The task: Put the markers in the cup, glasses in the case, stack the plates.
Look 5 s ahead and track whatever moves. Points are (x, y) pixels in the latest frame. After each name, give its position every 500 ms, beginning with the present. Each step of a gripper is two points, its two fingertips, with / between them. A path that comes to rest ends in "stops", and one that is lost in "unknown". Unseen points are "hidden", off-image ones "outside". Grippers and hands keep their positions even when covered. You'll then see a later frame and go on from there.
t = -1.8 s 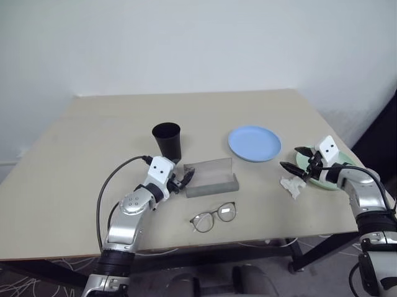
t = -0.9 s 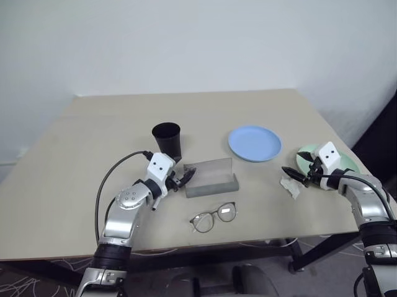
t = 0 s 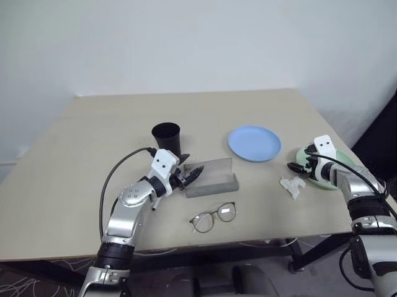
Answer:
green plate: (326, 167) (326, 167) (323, 160) (289, 127) (264, 135) (253, 142) stops
crumpled white tissue: (292, 186) (292, 186) (289, 184) (289, 184) (289, 184) (289, 184) (289, 184) (289, 184) (289, 184) (291, 184) (282, 165)
left gripper: (190, 155)/(204, 166) (204, 163)/(217, 177) (205, 165)/(218, 178) (202, 161)/(215, 175) (200, 160)/(213, 173) (199, 159)/(212, 172) (201, 160)/(214, 173) (204, 160)/(217, 173) stops
right gripper: (305, 150)/(287, 165) (301, 153)/(290, 168) (299, 149)/(297, 157) (272, 139)/(269, 143) (250, 145)/(248, 150) (241, 147)/(236, 156) (255, 149)/(252, 159) (272, 163)/(270, 173) (279, 173)/(278, 184) (280, 178)/(279, 183) (273, 161)/(272, 164)

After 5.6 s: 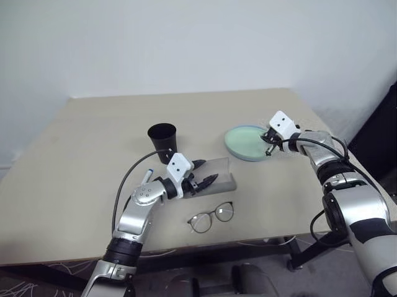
crumpled white tissue: (267, 137) (261, 143) (257, 148) stops
eyeglasses: (212, 217) (212, 217) (212, 217) (212, 217) (212, 217) (212, 217) (212, 217) (212, 217) (212, 218) (213, 218) (213, 204)
left gripper: (206, 161)/(218, 174) (206, 161)/(218, 174) (206, 162)/(217, 177) (202, 176)/(209, 199) (208, 186)/(214, 211) (213, 191)/(216, 217) (213, 200)/(213, 217) (214, 208)/(214, 214) (213, 212)/(213, 216) (215, 214)/(214, 217) (214, 200)/(214, 203)
right gripper: (261, 135)/(261, 138) (257, 134)/(254, 141) (254, 133)/(248, 145) (248, 153)/(245, 166) (243, 172)/(243, 185) (241, 176)/(242, 189) (240, 175)/(240, 189) (240, 174)/(239, 188) (241, 172)/(239, 186) stops

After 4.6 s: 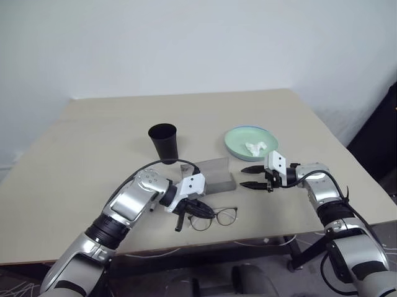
eyeglasses: (213, 218) (212, 200) (211, 181) (210, 175) (209, 183) (208, 185) (208, 186) (208, 186) (208, 186) (208, 186) hidden
grey glasses case: (208, 178) (208, 178) (208, 178) (208, 178) (209, 179) (210, 182) (210, 183) (210, 183) (211, 184) (212, 189) (212, 189)
left gripper: (215, 214)/(215, 217) (214, 196)/(214, 199) (213, 178)/(213, 181) (212, 172)/(211, 175) (211, 181)/(210, 184) (212, 180)/(211, 185) (216, 161)/(218, 171) (218, 144)/(218, 147) (210, 162)/(209, 165) (212, 176)/(211, 178) (213, 182)/(212, 184)

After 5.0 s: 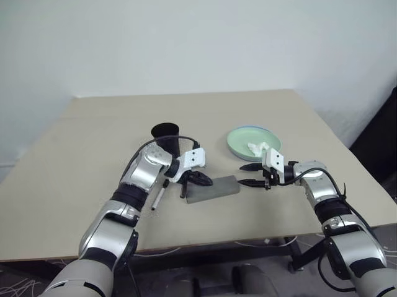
black-capped marker: (159, 194) (159, 194) (159, 194) (159, 194) (159, 194) (159, 194) (159, 194) (162, 194) (177, 170) (177, 103) (171, 111)
left gripper: (213, 182)/(212, 184) (197, 164)/(196, 166) (176, 178)/(177, 181) (163, 172)/(182, 180) (155, 179)/(177, 185) (155, 186)/(177, 191) (156, 184)/(179, 189) (163, 186)/(168, 188) (179, 160)/(184, 163) (177, 92)/(184, 95) (172, 97)/(177, 100)
right gripper: (239, 168)/(238, 181) (239, 161)/(237, 174) (242, 155)/(239, 167) (242, 155)/(239, 167) (242, 156)/(240, 168) (242, 156)/(239, 168) (242, 158)/(238, 170) (242, 157)/(238, 170) (241, 156)/(238, 168) (240, 155)/(237, 167) (240, 153)/(237, 165)

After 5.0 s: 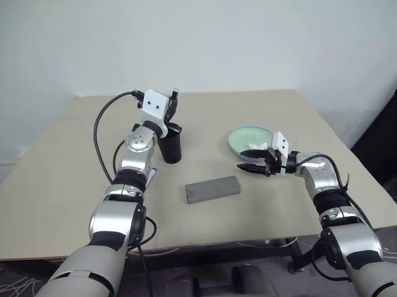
blue-capped marker: (145, 186) (145, 186) (145, 186) (145, 186) (145, 186) (145, 186) (153, 180) (162, 174) (176, 151) (175, 95) (164, 104)
left gripper: (172, 97)/(177, 100) (163, 100)/(184, 106) (135, 98)/(158, 104) (121, 127)/(143, 133) (134, 170)/(154, 176) (139, 176)/(160, 183) (150, 171)/(165, 176) (162, 165)/(170, 170) (178, 144)/(182, 148) (174, 89)/(180, 92) (164, 97)/(170, 98)

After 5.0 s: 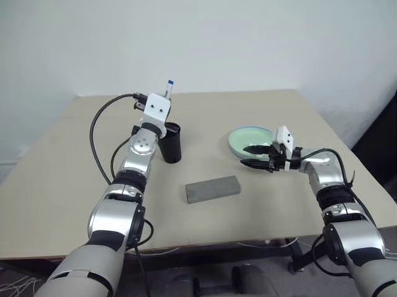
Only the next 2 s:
blue-capped marker: (164, 104) (167, 123) (173, 144) stops
left gripper: (164, 97)/(170, 98) (160, 101)/(173, 105) (156, 106)/(178, 115) (157, 125)/(176, 137) (163, 143)/(183, 157)
right gripper: (243, 149)/(240, 161) (244, 148)/(241, 161) (248, 148)/(245, 160) (259, 147)/(255, 159) (271, 151)/(266, 162)

